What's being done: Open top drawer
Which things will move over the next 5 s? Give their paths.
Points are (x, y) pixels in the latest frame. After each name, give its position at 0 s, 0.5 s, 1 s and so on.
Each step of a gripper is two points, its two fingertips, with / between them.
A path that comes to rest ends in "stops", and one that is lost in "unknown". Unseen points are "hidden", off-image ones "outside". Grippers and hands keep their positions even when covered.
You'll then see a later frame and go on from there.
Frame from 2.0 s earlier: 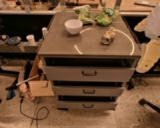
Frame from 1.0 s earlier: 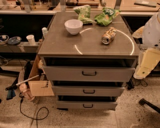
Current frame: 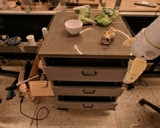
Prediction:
robot gripper: (123, 44)/(125, 82) (118, 49)/(120, 84) (118, 49)/(120, 85) (115, 55)/(116, 86) (113, 58)/(112, 88) (113, 62)/(111, 90) (114, 65)/(111, 93) (111, 64)/(107, 92) (106, 64)/(104, 91) (102, 63)/(103, 90) (102, 63)/(104, 90)

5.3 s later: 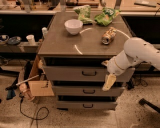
gray top drawer: (89, 71) (89, 71) (89, 71) (89, 71) (89, 72) (89, 73) (89, 77) (89, 78) (90, 79) (90, 81) (90, 83)
robot gripper: (102, 63)/(104, 90) (101, 65)/(104, 90) (100, 65)/(103, 91) (100, 66)/(102, 90) (100, 66)/(101, 88) (99, 69)/(99, 81) (98, 75)/(99, 83) (98, 77)/(99, 84) (99, 78)/(100, 86) (100, 83)/(101, 91) (101, 85)/(102, 93)

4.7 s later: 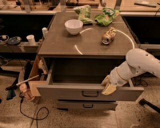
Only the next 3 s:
gray top drawer: (90, 82) (90, 83) (90, 85) (90, 86) stops
robot gripper: (101, 85)/(102, 93) (101, 86)/(102, 94) (102, 89)/(103, 97) (104, 91)/(105, 98) (105, 90)/(105, 101) (105, 89)/(106, 104) (105, 88)/(107, 108)

